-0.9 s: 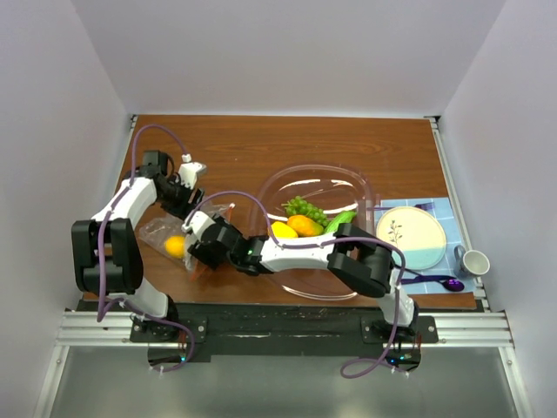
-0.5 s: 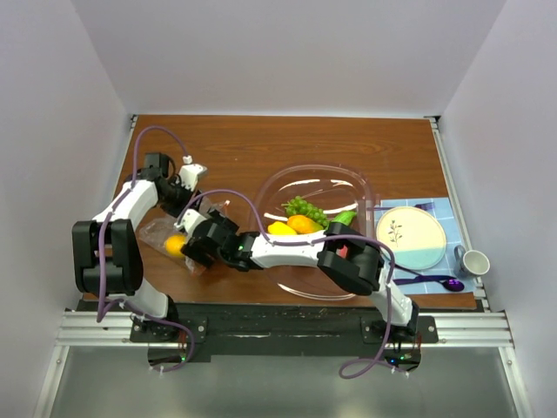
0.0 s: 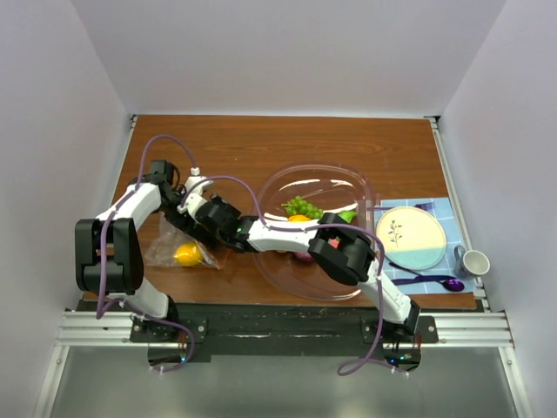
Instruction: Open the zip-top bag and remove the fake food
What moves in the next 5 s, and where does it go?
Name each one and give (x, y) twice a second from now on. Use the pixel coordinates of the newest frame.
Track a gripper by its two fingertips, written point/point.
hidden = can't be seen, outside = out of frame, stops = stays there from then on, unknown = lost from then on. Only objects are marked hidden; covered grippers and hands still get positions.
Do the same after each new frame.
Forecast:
clear zip-top bag: (185, 242) (187, 244) (184, 237) (188, 236) (189, 234) (184, 234) (179, 235) (177, 235) (179, 232) (184, 229) (193, 229)
green bell pepper: hidden hidden (220, 216) (251, 199) hidden (278, 214) stops
yellow lemon: (188, 254) (188, 255) (184, 252) (184, 252) (184, 251) (184, 249) (183, 246) (181, 244) (181, 241) stops
robot's left gripper: (187, 224)/(198, 233) (186, 225)/(198, 233) (182, 223)/(195, 230) (167, 192)/(190, 206) (152, 244)/(174, 258) (161, 246)/(168, 250) (157, 242)/(164, 247) (155, 240)/(162, 245) (152, 234)/(160, 240) (160, 226)/(168, 231) (168, 229)/(176, 234)
robot's right gripper: (207, 234)/(222, 213) (220, 238)/(228, 228) (228, 225)/(238, 213) (270, 204)/(284, 198) (264, 207)/(293, 192) (215, 253)/(234, 230) (212, 234)/(228, 211) (196, 225)/(210, 204) (208, 237)/(220, 218) (200, 244)/(214, 221) (193, 262)/(208, 237)

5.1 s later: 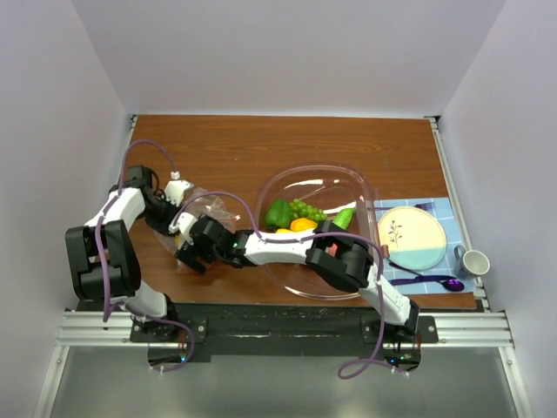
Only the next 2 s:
clear zip-top bag: (195, 229) (194, 232) (193, 232) (195, 227) (207, 221)
yellow lemon: (182, 238) hidden hidden hidden (294, 218)
robot's left gripper: (168, 229)/(176, 234) (173, 240)/(179, 245) (168, 238)/(173, 242) (179, 212)/(191, 216) (177, 189)/(200, 201)
robot's right gripper: (192, 261)/(208, 236) (183, 252)/(197, 232) (194, 248)/(209, 227) (265, 190)/(289, 178) (289, 203)/(320, 192)

